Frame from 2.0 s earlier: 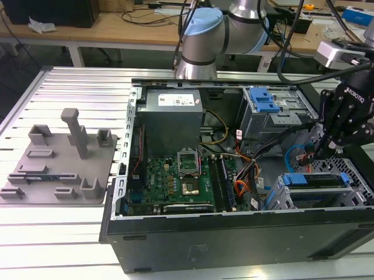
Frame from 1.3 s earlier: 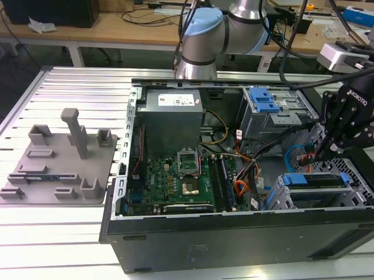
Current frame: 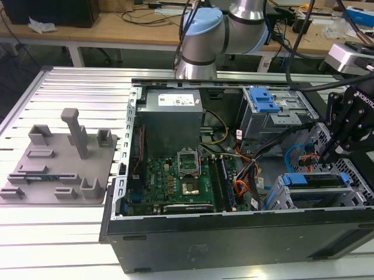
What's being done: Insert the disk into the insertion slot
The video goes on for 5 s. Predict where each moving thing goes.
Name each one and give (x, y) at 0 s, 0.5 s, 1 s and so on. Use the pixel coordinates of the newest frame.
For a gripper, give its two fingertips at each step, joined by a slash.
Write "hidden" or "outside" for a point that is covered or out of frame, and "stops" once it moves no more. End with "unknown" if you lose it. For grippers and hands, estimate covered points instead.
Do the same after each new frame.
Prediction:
gripper: (330, 159)/(332, 161) (336, 165)/(338, 168) stops

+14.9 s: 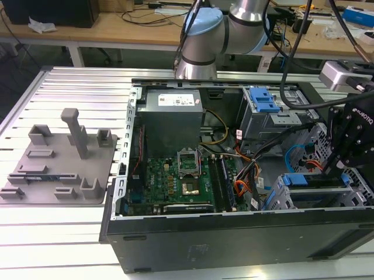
gripper: (331, 172)/(333, 174) (330, 172)/(332, 175) (330, 169)/(335, 176) (336, 159)/(343, 168) (343, 151)/(350, 160) (344, 150)/(351, 159) (344, 150)/(352, 159) (344, 150)/(352, 159) (342, 147)/(350, 156) (340, 143)/(348, 151) (329, 143)/(336, 150)

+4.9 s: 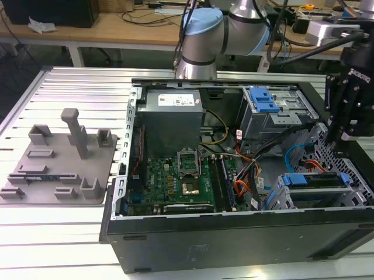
gripper: (331, 143)/(338, 150) (315, 142)/(321, 150) (311, 140)/(317, 148) (317, 137)/(323, 144) (318, 137)/(324, 144) (314, 140)/(320, 147) (313, 142)/(320, 149) (313, 143)/(321, 150) (308, 145)/(316, 152) stops

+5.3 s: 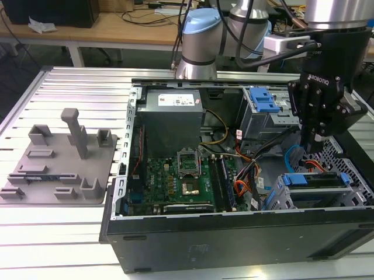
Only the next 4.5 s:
gripper: (306, 145)/(315, 152) (309, 147)/(311, 149) (309, 148)/(311, 150) (305, 148)/(307, 150) (301, 149)/(303, 151) (297, 146)/(299, 148) (297, 145)/(299, 147) (306, 147)/(308, 150) (312, 151)/(314, 154) (314, 157)/(316, 160)

